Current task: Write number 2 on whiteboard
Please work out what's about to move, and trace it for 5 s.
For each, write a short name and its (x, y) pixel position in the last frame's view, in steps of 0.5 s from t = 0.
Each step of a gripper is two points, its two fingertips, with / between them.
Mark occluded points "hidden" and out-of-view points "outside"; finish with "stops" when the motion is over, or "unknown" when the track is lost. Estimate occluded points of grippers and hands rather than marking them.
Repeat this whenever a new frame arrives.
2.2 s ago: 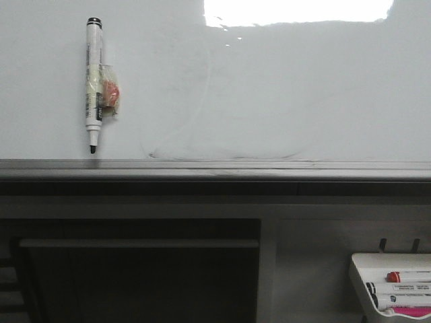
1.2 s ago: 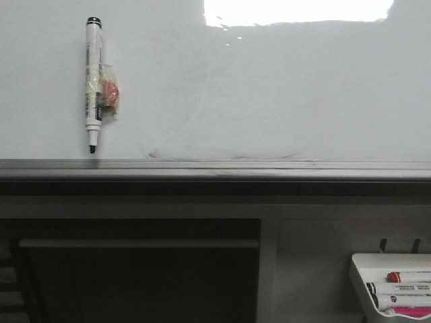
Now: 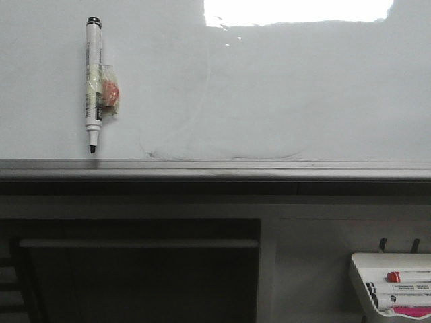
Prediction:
black-tipped white marker with taped red magnet: (95, 85) (95, 85) (95, 85) (96, 84) (99, 78) (102, 57) (77, 85) (105, 61) (168, 8) (208, 4) (221, 31)
left gripper: outside outside (93, 89)/(73, 81) (115, 108)/(95, 99) (112, 112)/(100, 112) (90, 114)/(79, 94) (62, 147)/(51, 118) (51, 112)/(39, 91) (14, 38)/(1, 37) outside outside

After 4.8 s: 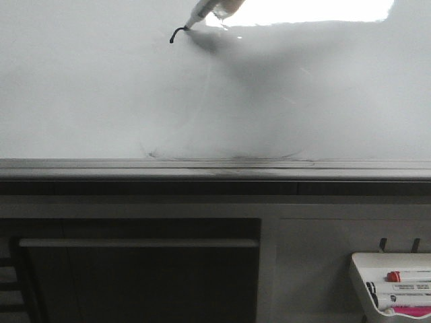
black-tipped white marker with taped red magnet: (217, 1) (228, 75) (243, 76) (219, 74) (137, 70) (84, 41) (108, 62) (115, 70) stops
left gripper: outside outside outside outside (122, 124)/(106, 100) (100, 86)/(86, 75) (126, 92)/(130, 49) (133, 97)/(141, 44) outside outside outside
right gripper: outside (236, 60)/(248, 59) (254, 57)/(266, 57) (230, 54)/(244, 53) (144, 51)/(162, 48) (127, 27)/(150, 22) outside outside outside outside outside

